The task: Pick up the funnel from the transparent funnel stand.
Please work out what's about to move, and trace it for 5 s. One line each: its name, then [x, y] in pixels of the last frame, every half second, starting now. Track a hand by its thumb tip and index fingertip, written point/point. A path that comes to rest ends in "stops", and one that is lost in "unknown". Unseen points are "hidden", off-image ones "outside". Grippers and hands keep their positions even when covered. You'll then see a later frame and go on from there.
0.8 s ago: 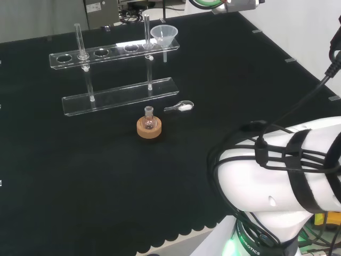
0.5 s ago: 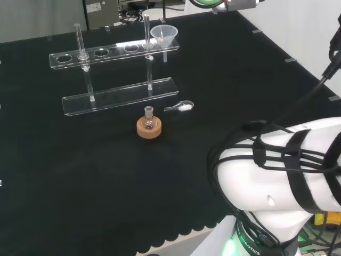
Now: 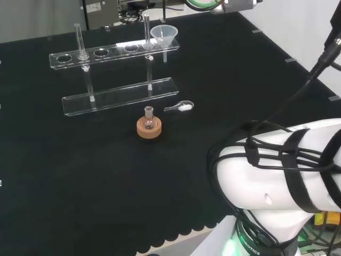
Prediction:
robot's hand: outside outside outside outside outside outside [161, 6] [156, 19] [157, 25] [159, 28] [161, 30]

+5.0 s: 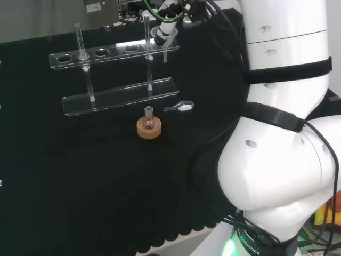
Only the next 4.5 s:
translucent plastic funnel: [164, 37] [164, 37] [164, 37] [164, 37] [164, 37] [164, 37] [164, 37] [165, 33] [167, 24] [170, 17]
white robot hand: [158, 43]/[159, 25] [157, 45]/[159, 27] [157, 47]/[157, 28] [157, 48]/[155, 29] [158, 48]/[156, 31] [160, 47]/[158, 32] [161, 46]/[160, 33] [161, 42]/[162, 30] [163, 33]/[164, 21] [166, 26]/[167, 14]

